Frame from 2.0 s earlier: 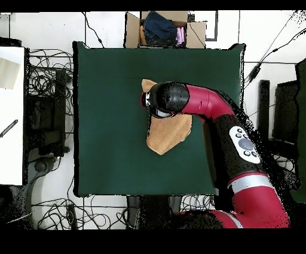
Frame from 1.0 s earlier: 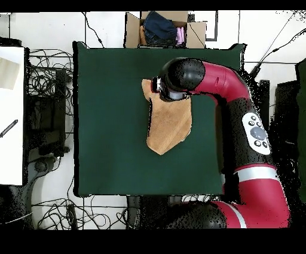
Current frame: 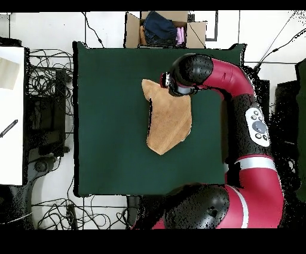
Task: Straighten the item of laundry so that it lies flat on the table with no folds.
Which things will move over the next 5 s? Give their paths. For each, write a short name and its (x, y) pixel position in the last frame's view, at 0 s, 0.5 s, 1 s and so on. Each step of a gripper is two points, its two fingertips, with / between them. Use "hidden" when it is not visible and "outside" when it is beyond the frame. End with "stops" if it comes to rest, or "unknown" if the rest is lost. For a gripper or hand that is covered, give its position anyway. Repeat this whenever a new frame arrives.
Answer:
gripper: (166, 85)/(175, 86) (171, 84)/(181, 85) (175, 82)/(184, 83) (174, 83)/(183, 83) (168, 87)/(177, 87) (166, 89)/(174, 88) (168, 89)/(175, 89) (168, 91)/(175, 91) (170, 89)/(178, 88) (177, 85)/(184, 84) (179, 85)/(187, 85)

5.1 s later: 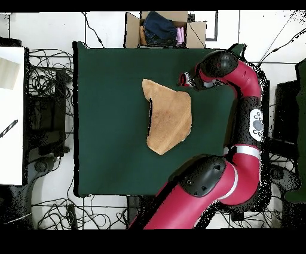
gripper: (179, 86)/(186, 86) (175, 91)/(183, 90) (174, 91)/(181, 91) (172, 93)/(179, 93) (169, 95)/(176, 94) (168, 94)/(175, 94) (169, 93)/(174, 93) (172, 90)/(172, 90) (173, 88)/(173, 88) (172, 83)/(172, 83) (172, 79)/(172, 79)

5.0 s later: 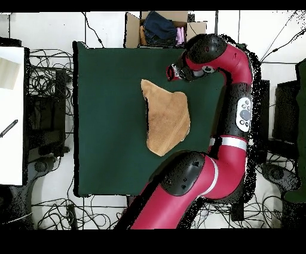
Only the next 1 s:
gripper: (172, 79)/(172, 79) (175, 76)/(175, 76) (171, 75)/(179, 74)

